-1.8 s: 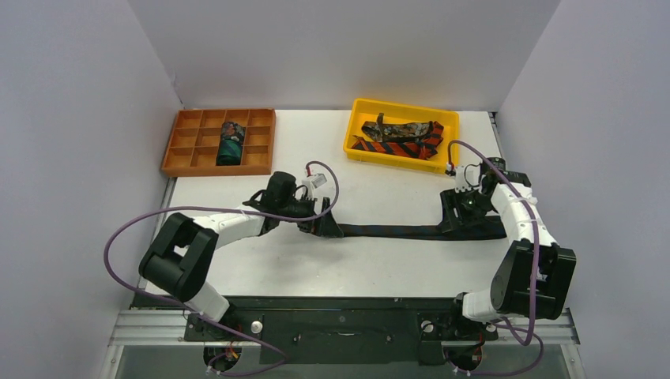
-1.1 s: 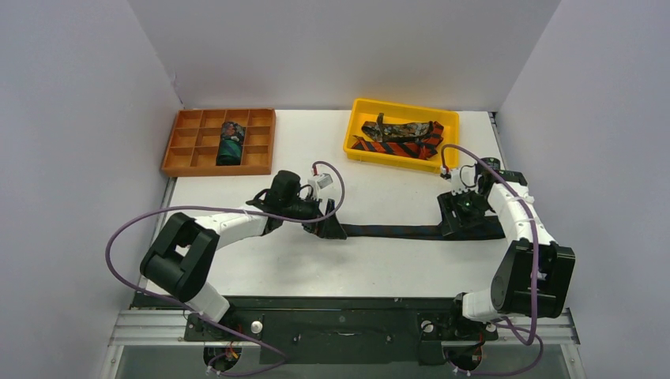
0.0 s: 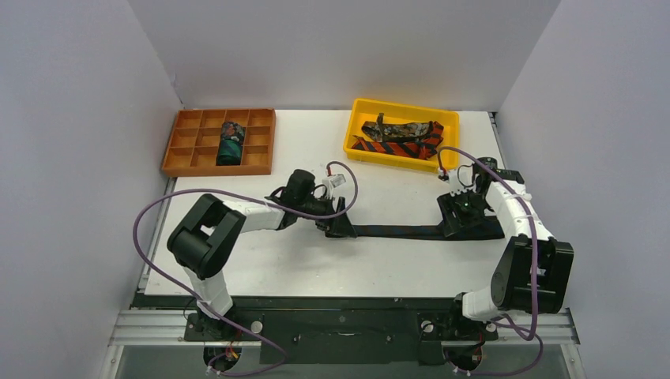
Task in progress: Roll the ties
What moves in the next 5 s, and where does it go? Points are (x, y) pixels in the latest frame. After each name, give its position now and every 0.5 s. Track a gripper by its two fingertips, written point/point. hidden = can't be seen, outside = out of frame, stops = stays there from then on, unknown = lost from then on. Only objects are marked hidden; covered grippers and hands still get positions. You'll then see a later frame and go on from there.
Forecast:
robot's left gripper: (348, 231)/(357, 234) (345, 232)/(353, 233) (342, 232)/(349, 234) (341, 233)/(347, 235) (338, 236)/(345, 237) stops
robot's right gripper: (446, 234)/(460, 229) (447, 234)/(460, 229) (449, 229)/(461, 225) (444, 224)/(456, 219) (487, 230)/(497, 224) (438, 222)/(448, 216) (453, 228)/(457, 225) (467, 219)/(479, 212) (427, 228)/(441, 219) (482, 232)/(494, 223) (474, 201)/(487, 193)

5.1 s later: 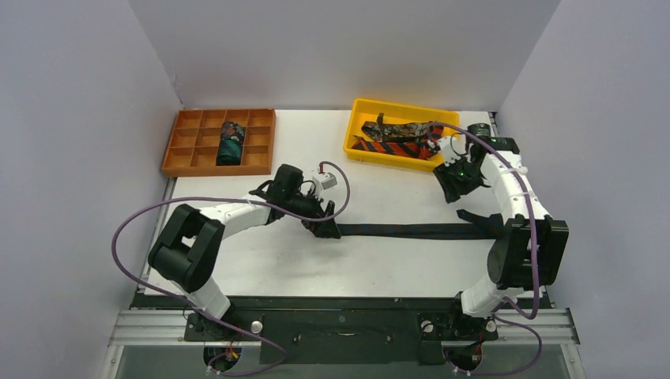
dark striped tie: (425, 231) (425, 231) (427, 231) (430, 231) (431, 230) (431, 230) (436, 229) stops
robot's left gripper: (329, 223)/(341, 235) (312, 215)/(318, 235) (323, 227)/(326, 248) (317, 220)/(332, 236) (313, 233)/(324, 230) (330, 232)/(333, 230) (353, 224)/(353, 223) (353, 222)/(353, 221) (359, 228)/(365, 225) (361, 227)/(364, 226) (352, 215)/(363, 220)
robot's right gripper: (448, 201)/(460, 193) (382, 213)/(389, 210) (364, 226)/(370, 224) (373, 226)/(379, 224) (359, 218)/(362, 217) (353, 231)/(355, 231) (348, 231)/(349, 231) (363, 218)/(368, 218) (368, 226)/(376, 227) (367, 229)/(372, 230) (371, 230)/(373, 231)

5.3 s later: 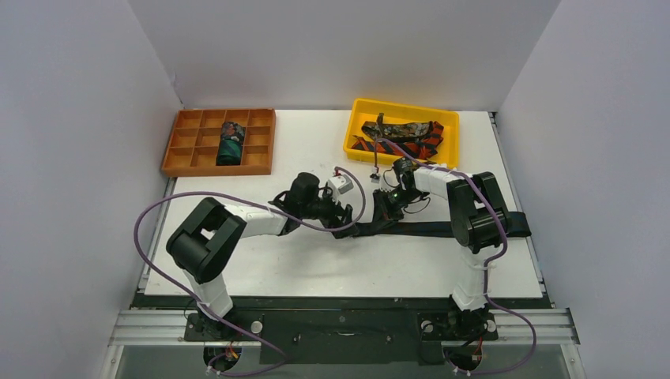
robot's left gripper: (346, 214)/(359, 231) (360, 224)/(365, 246) (359, 231)/(362, 243) (359, 226)/(363, 249) (363, 225)/(365, 243) (363, 234)/(364, 240) (355, 232)/(357, 246) (352, 235)/(354, 243) (362, 221)/(367, 238) (353, 231)/(357, 247) (366, 224)/(368, 233)

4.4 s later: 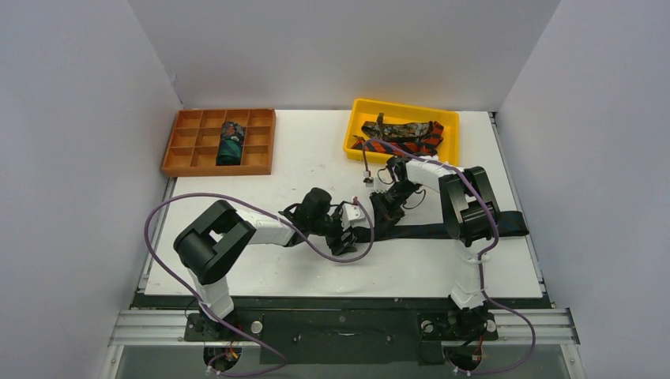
robot's left gripper: (352, 230)/(357, 249) (363, 226)/(365, 234) (374, 226)/(376, 234) (372, 232)/(373, 237) (372, 232)/(373, 237) (373, 232)/(373, 237) (367, 228)/(371, 251) (373, 222)/(381, 247) (376, 225)/(380, 239) (376, 232)/(377, 237) (375, 227)/(381, 248)
robot's right gripper: (376, 235)/(377, 235) (376, 236)/(377, 235) (375, 235)/(377, 235) (380, 233)/(384, 233) (380, 227)/(386, 227) (374, 228)/(376, 228) (387, 233)/(388, 233) (387, 232)/(388, 232) (384, 227)/(386, 227) (386, 228)/(388, 228) (390, 231)/(391, 231)

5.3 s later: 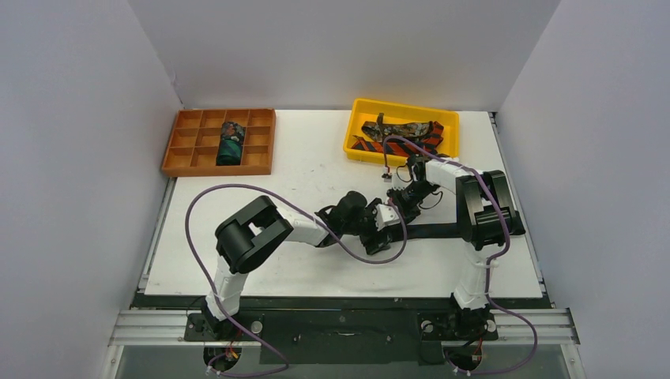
robot's left gripper: (384, 224)/(390, 246) (383, 232)/(384, 238) (370, 228)/(375, 244) (370, 232)/(373, 242) (390, 224)/(393, 234) (388, 230)/(389, 235) (388, 232)/(389, 237) (387, 230)/(388, 240) (382, 227)/(387, 252) (391, 222)/(397, 239) (368, 229)/(371, 239)

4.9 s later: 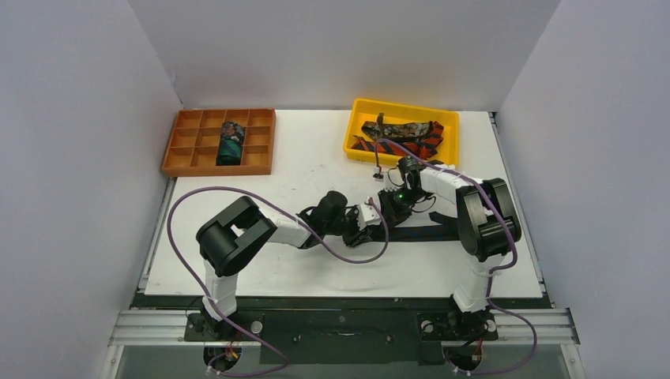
robot's left gripper: (368, 230)/(371, 239) (361, 228)/(366, 245) (378, 228)/(380, 237) (383, 230)/(385, 238) (381, 233)/(382, 240) (382, 233)/(383, 240) (377, 229)/(380, 249) (376, 225)/(381, 246) (386, 228)/(389, 239) (373, 232)/(375, 239) (370, 230)/(371, 237)
robot's right gripper: (381, 230)/(382, 230) (380, 234)/(382, 234) (380, 235)/(382, 234) (382, 234)/(383, 234) (389, 231)/(394, 231) (383, 231)/(389, 231) (391, 233)/(393, 233) (393, 233)/(395, 233) (390, 234)/(392, 233) (396, 230)/(404, 228) (450, 231)/(459, 226)

